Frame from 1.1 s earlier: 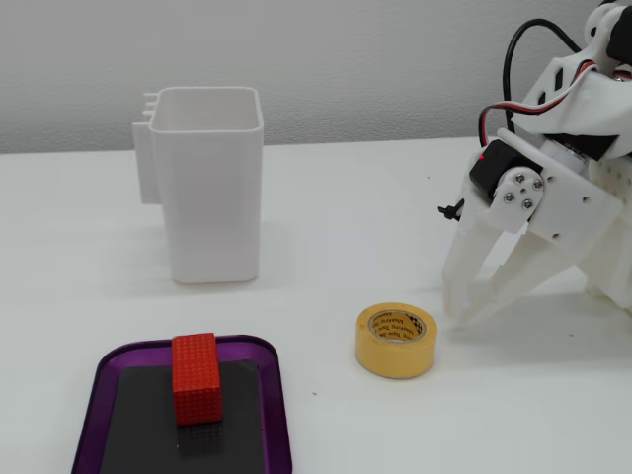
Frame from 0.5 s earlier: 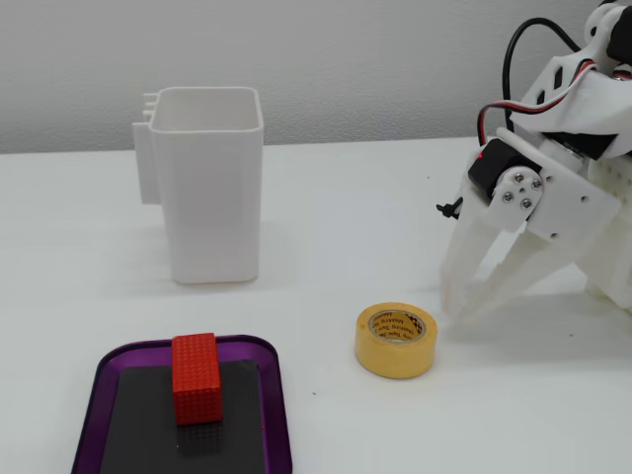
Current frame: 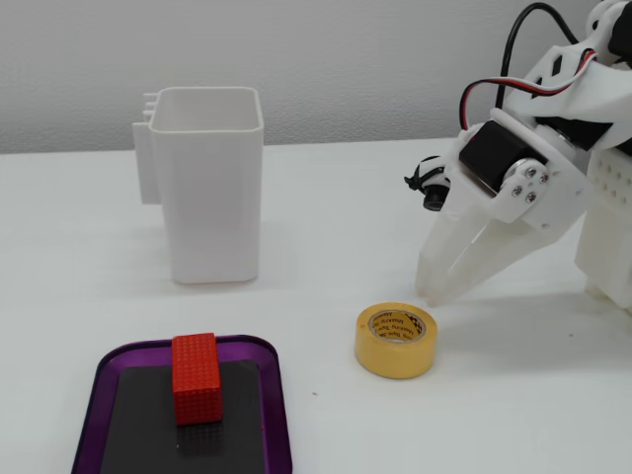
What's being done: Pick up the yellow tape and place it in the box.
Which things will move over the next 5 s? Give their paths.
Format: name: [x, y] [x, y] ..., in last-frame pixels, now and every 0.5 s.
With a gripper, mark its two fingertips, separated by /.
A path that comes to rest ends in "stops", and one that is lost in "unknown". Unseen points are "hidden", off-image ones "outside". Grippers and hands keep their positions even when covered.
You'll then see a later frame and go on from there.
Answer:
yellow tape roll: [396, 340] [396, 340] [396, 340] [399, 343] [423, 326] [330, 371] [207, 432] [181, 434] [173, 454] stops
gripper: [449, 222]/[448, 222] [436, 204]/[425, 192] [449, 262]/[425, 246] [446, 290]/[422, 273] [450, 298]/[449, 297] [365, 233]/[363, 232] [257, 396]/[256, 395] [247, 405]/[246, 404] [262, 376]/[246, 357] outside [465, 30]/[455, 22]

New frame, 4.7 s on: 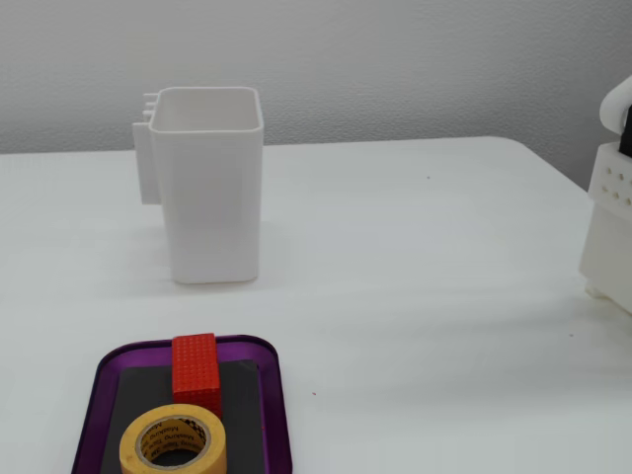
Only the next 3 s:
gripper: outside [457, 106]/[448, 94] [457, 210]/[452, 199] [465, 236]/[461, 226] [476, 258]/[476, 258] stops

